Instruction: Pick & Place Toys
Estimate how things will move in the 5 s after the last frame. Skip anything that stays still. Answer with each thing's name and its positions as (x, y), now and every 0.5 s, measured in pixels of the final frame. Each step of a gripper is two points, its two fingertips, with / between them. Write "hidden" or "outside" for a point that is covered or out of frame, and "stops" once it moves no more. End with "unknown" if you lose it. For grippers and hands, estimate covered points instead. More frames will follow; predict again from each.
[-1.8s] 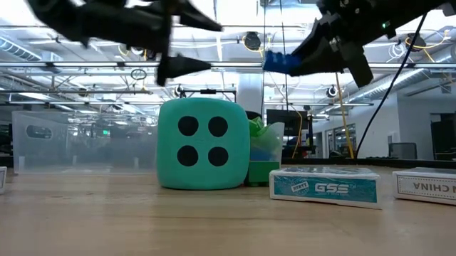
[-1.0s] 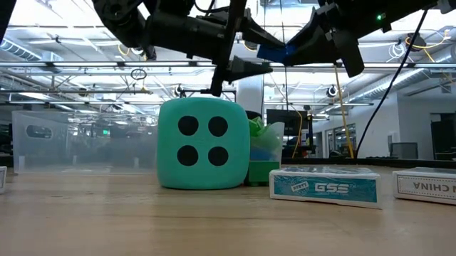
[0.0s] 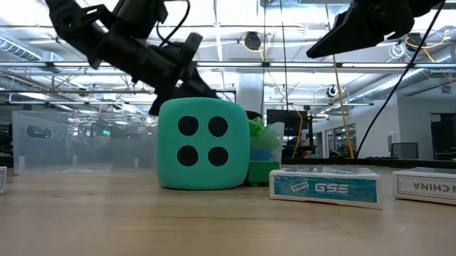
large teal die: (203, 144) (203, 144) (203, 144) (203, 144) (179, 143) (82, 138) (79, 138) (81, 136) (88, 130) (73, 137) (73, 138)
robot's left gripper: (215, 104)/(219, 98) (206, 115)/(218, 100) (214, 42)/(219, 3) (209, 55)/(208, 49) (204, 115)/(200, 115) (115, 69)/(77, 34) (193, 86)/(189, 83) (190, 145)/(187, 151) (186, 156)/(186, 156) (204, 118)/(204, 118) (194, 151)/(194, 151)

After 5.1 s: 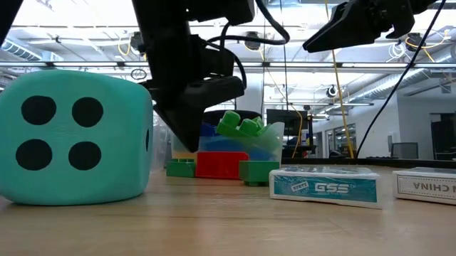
curved green block: (181, 168) (181, 168) (192, 169) (203, 171) (214, 172) (217, 172) (220, 171) stops
red block: (222, 165) (222, 165) (239, 165) (258, 164) (276, 164) stops
robot's left gripper: (193, 151)/(193, 151) (183, 164)/(183, 164) (230, 166)/(231, 166) (227, 130)/(236, 126) (199, 162)/(231, 160) (204, 172)/(223, 174) (213, 153)/(224, 153) (96, 46)/(96, 45) outside outside (28, 69)/(28, 69)
robot's right gripper: (309, 51)/(306, 50) (309, 50)/(306, 49) (309, 49)/(306, 49) (309, 49)/(305, 48) (308, 48)/(305, 47) (309, 46)/(305, 46) (309, 46)/(305, 46) (310, 47)/(305, 47) (308, 42)/(304, 43) (307, 40)/(302, 40) (307, 39)/(302, 40)

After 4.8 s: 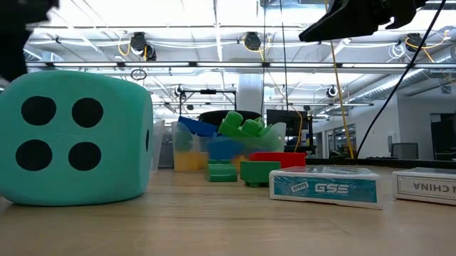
curved green block: (222, 171) (222, 171) (222, 171) (222, 171) (222, 171) (222, 171) (222, 171) (231, 171) (233, 171) (232, 171) (233, 165)
red block: (277, 164) (277, 164) (277, 164) (277, 164) (277, 164) (277, 164) (277, 164) (280, 164) (281, 164) (281, 164) (291, 164)
small clear tub of blocks: (229, 146) (229, 146) (229, 146) (239, 146) stops
large clear plastic bin: (85, 143) (85, 143) (92, 143) (104, 143) stops
robot's left gripper: (22, 92)/(23, 92) (13, 107)/(13, 106) (32, 126)/(32, 126) (38, 106)/(39, 107) (127, 65)/(128, 65) (206, 118)/(232, 107) (211, 150)/(234, 141) (228, 151)/(247, 150) (232, 158)/(245, 160) (236, 168)/(250, 173) (242, 176)/(248, 180)

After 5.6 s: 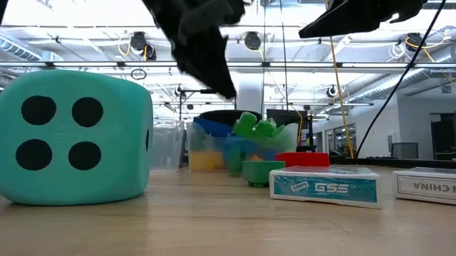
curved green block: (234, 159) (231, 163) (234, 164) (240, 162) (246, 161) (249, 152) (250, 139) (247, 123) (242, 106) (242, 100) (244, 100)
robot's left gripper: (235, 98)/(239, 97) (236, 115)/(242, 113) (216, 139)/(239, 143) (226, 169)/(246, 174) (237, 170)/(241, 171) (241, 172)/(242, 172) (237, 159)/(237, 159) (228, 75)/(228, 75) (222, 110)/(229, 109) (216, 114)/(235, 108) (216, 115)/(238, 107)
robot's right gripper: (307, 35)/(302, 37) (307, 36)/(302, 37) (307, 36)/(302, 37) (307, 35)/(302, 37) (307, 35)/(302, 37) (307, 35)/(302, 37) (307, 35)/(302, 37) (307, 35)/(302, 36) (308, 38)/(303, 39) (327, 31)/(310, 39) (271, 65)/(262, 73)

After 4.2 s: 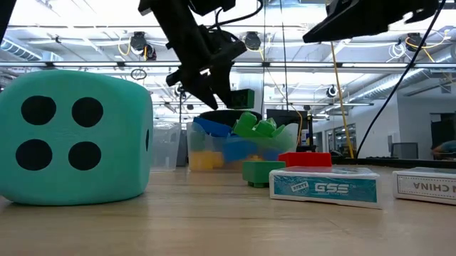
red block: (305, 164) (305, 164) (305, 164) (305, 164) (305, 164) (305, 164) (302, 161) (299, 158) (291, 148) (277, 127) (270, 119)
robot's left gripper: (220, 109)/(233, 106) (214, 116)/(236, 108) (217, 114)/(237, 107) (218, 113)/(237, 107) (226, 46)/(237, 30) (193, 68)/(199, 44) (149, 101)/(157, 86) (156, 100)/(166, 85) (159, 98)/(168, 83) (163, 95)/(174, 81) (164, 96)/(175, 82)
robot's right gripper: (314, 39)/(306, 41) (315, 35)/(300, 43) (255, 83)/(251, 88) (251, 100)/(253, 103) (283, 71)/(275, 77) (330, 141)/(306, 138) (314, 162)/(295, 156) (312, 192)/(295, 184) (293, 130)/(284, 129) (273, 89)/(273, 87) (270, 126)/(269, 122)

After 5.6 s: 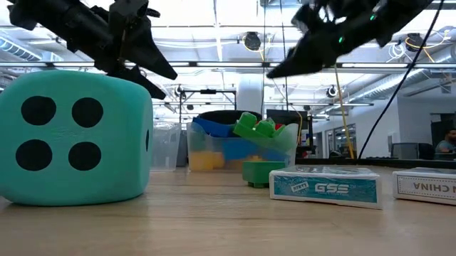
square green block: (264, 174) (264, 174) (263, 174) (260, 173) (258, 167) (248, 125) (233, 70) hidden hidden hidden hidden
robot's left gripper: (169, 94)/(179, 74) (189, 59)/(192, 30) (188, 62)/(194, 33) (187, 68)/(192, 40) (187, 67)/(193, 40) (187, 67)/(193, 40) (187, 68)/(194, 41) (187, 69)/(193, 42) (187, 69)/(193, 42) (185, 72)/(192, 46) (185, 72)/(192, 46)
robot's right gripper: (269, 80)/(268, 79) (290, 41)/(271, 56) (259, 134)/(238, 138) (268, 182)/(250, 178) (264, 181)/(254, 179) (254, 123)/(246, 124) (236, 89)/(237, 87) (239, 104)/(242, 103) (259, 82)/(257, 84) outside/(411, 103) outside/(423, 189)

